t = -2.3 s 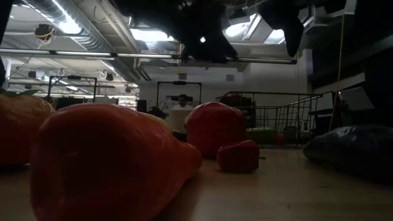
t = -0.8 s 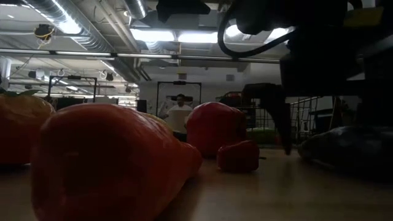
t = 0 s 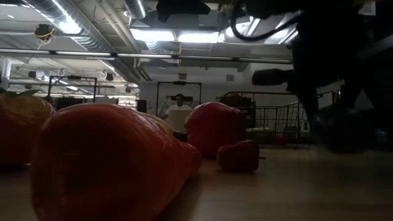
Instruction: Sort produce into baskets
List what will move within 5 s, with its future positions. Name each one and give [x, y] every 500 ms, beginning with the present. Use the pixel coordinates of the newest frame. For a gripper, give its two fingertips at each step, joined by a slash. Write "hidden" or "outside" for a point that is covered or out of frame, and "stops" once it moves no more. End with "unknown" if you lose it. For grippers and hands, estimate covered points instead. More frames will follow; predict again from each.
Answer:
dark purple eggplant: [340, 130] [305, 103] [270, 76] [247, 77] [244, 104] [243, 106] hidden hidden hidden hidden hidden
robot's left gripper: [210, 10]/outside [210, 11]/outside [210, 11]/outside [210, 11]/outside [210, 10]/outside [210, 10]/outside [210, 11]/outside [209, 6]/outside [195, 2]/outside [149, 58]/[142, 23] [143, 81]/[144, 52]
robot's right gripper: [338, 139]/[322, 138] [322, 90]/[308, 91] [279, 64]/[275, 63] [256, 90]/[254, 89] [264, 122]/[263, 120] [264, 124]/[262, 122] [264, 125]/[261, 121] [265, 125]/[262, 121] [266, 125]/[262, 120] [266, 114]/[263, 109] [262, 88]/[257, 83]

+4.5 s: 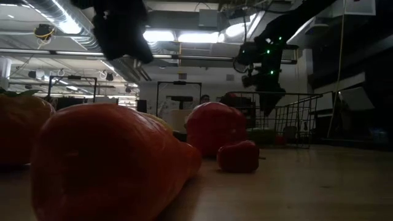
robot's left gripper: [149, 58]/[142, 23] [143, 81]/[144, 52] [134, 105]/[129, 78] [141, 109]/[136, 85] [138, 125]/[134, 106] [138, 124]/[132, 104] [139, 119]/[123, 98] [141, 121]/[119, 104] [137, 122]/[114, 103] [126, 143]/[99, 123] [125, 139]/[113, 127]
robot's right gripper: [266, 114]/[263, 109] [262, 88]/[257, 83] [266, 74]/[258, 72] [284, 67]/[272, 68] stops

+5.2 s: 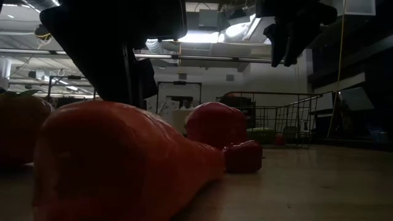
yellow lemon: hidden hidden hidden hidden [157, 126] [162, 129] [167, 131] [175, 133] [186, 135] [220, 115] [235, 74]
robot's left gripper: [125, 139]/[113, 127] [130, 140]/[113, 120] [149, 136]/[124, 93] [133, 141]/[94, 93] [144, 146]/[145, 102] [144, 147]/[158, 106] [148, 139]/[153, 114] [151, 139]/[154, 114] [179, 137]/[184, 120] [213, 114]/[218, 96] [244, 63]/[247, 44]

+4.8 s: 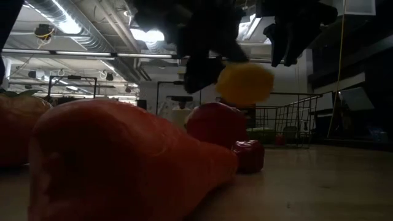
yellow lemon: [245, 84] [221, 60] [203, 89] [193, 107] hidden hidden hidden hidden hidden hidden hidden
robot's left gripper: [240, 82]/[245, 61] [216, 61]/[219, 47] [192, 94]/[195, 89] [190, 111]/[193, 110] stops
robot's right gripper: [286, 66]/[274, 67] [291, 68]/[278, 68] [291, 67]/[279, 68] [287, 64]/[276, 67] [313, 48]/[299, 61] outside/[367, 39] outside outside outside outside outside

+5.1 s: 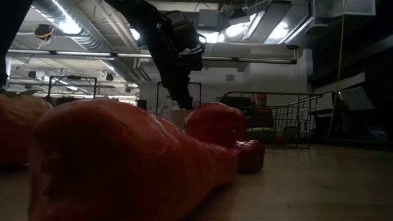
small tan produce piece: hidden hidden [370, 127] [304, 83] [270, 80] [257, 97] [256, 115] [254, 122] hidden hidden hidden
robot's left gripper: [190, 110]/[191, 110] [190, 110]/[191, 110] [191, 95]/[192, 93] [188, 66]/[190, 62] [187, 46]/[189, 39] [192, 34]/[192, 23] [192, 38]/[189, 22] [180, 95]/[174, 91] [177, 124]/[170, 124] [171, 145]/[164, 149] [168, 148]/[163, 150]
robot's right gripper: outside outside [391, 126]/[387, 125] [301, 74]/[300, 73] [268, 81]/[268, 81] [254, 101]/[254, 101] [255, 112]/[255, 112] [254, 112]/[254, 111] [254, 112]/[254, 111] [254, 112]/[254, 111] [255, 100]/[255, 100]

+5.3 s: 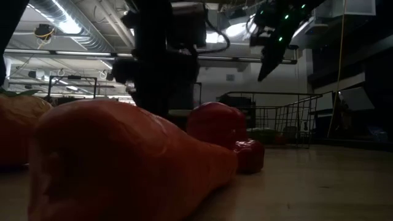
dark green cucumber: [177, 125] [208, 58] [229, 57] [249, 55] [235, 79] [232, 103] hidden hidden hidden hidden hidden
robot's left gripper: [161, 130]/[155, 131] [201, 72]/[201, 68] [241, 50]/[246, 47] [250, 67]/[256, 66] [240, 87]/[246, 86] [238, 93]/[247, 91] [235, 76]/[245, 74] [212, 38]/[219, 33] [183, 27]/[188, 20] [150, 4]/outside [132, 19]/[130, 5]
robot's right gripper: [259, 80]/[260, 80] [262, 47]/[262, 47] [266, 4]/[265, 6] outside outside outside outside outside/[253, 8] [247, 16]/[239, 42] [225, 46]/[234, 73] [205, 74]/[226, 96]

